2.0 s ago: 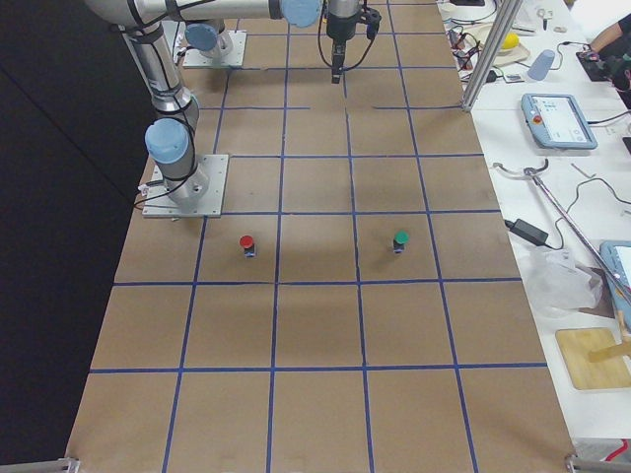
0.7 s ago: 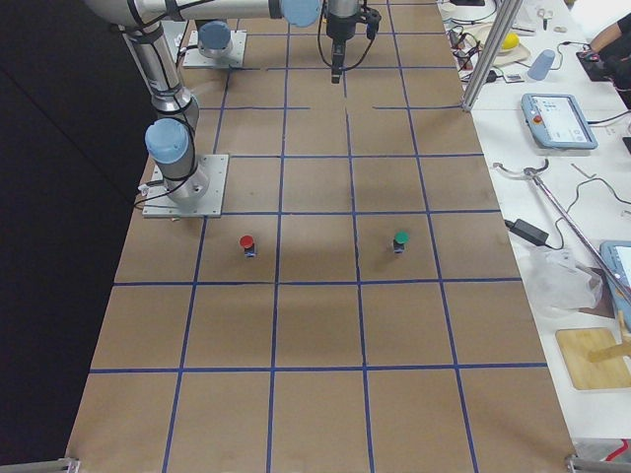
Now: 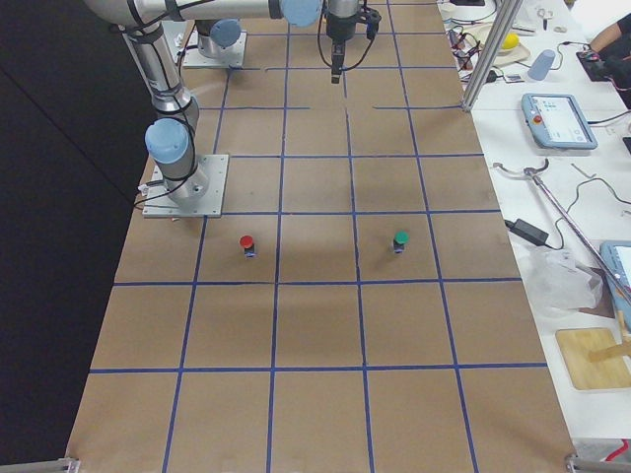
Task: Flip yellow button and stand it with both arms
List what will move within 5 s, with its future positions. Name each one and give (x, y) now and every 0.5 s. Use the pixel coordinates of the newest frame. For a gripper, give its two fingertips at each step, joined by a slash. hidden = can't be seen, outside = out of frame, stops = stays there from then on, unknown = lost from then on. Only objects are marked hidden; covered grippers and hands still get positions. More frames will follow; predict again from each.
left gripper: (335, 83)/(335, 72) (335, 83)/(335, 72) (335, 83)/(335, 72) (335, 83)/(335, 72) (335, 83)/(335, 73) (334, 84)/(334, 73) (334, 85)/(334, 74) (334, 85)/(334, 74) (326, 78)/(327, 67) (321, 74)/(322, 63) outside

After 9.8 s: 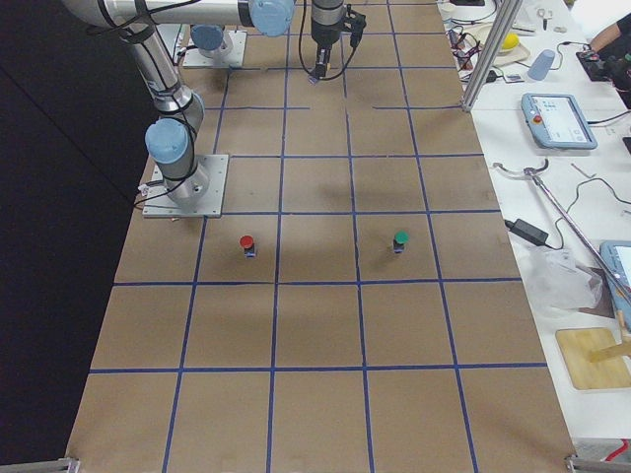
yellow push button: (317, 74) (323, 108) (326, 150) (327, 185) (323, 214) (320, 243) stops
left gripper: (318, 74)/(318, 68) (327, 105)/(321, 101) (331, 146)/(323, 142) (332, 182)/(321, 179) (329, 211)/(318, 209) (325, 240)/(314, 240) (324, 242)/(310, 242) (335, 221)/(303, 220) (348, 180)/(315, 173) (362, 132)/(332, 118) (370, 90)/(346, 72)

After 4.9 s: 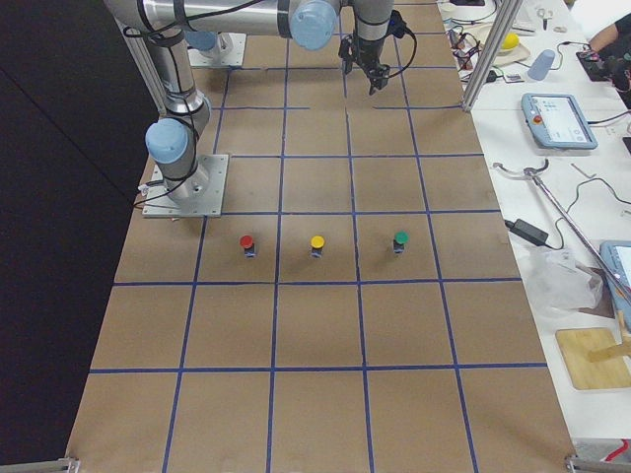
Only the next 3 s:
left gripper: (373, 94)/(346, 75) (360, 78)/(345, 60) (349, 66)/(343, 49) (342, 63)/(338, 48) (335, 60)/(334, 48) (330, 58)/(330, 48) (330, 60)/(330, 49)

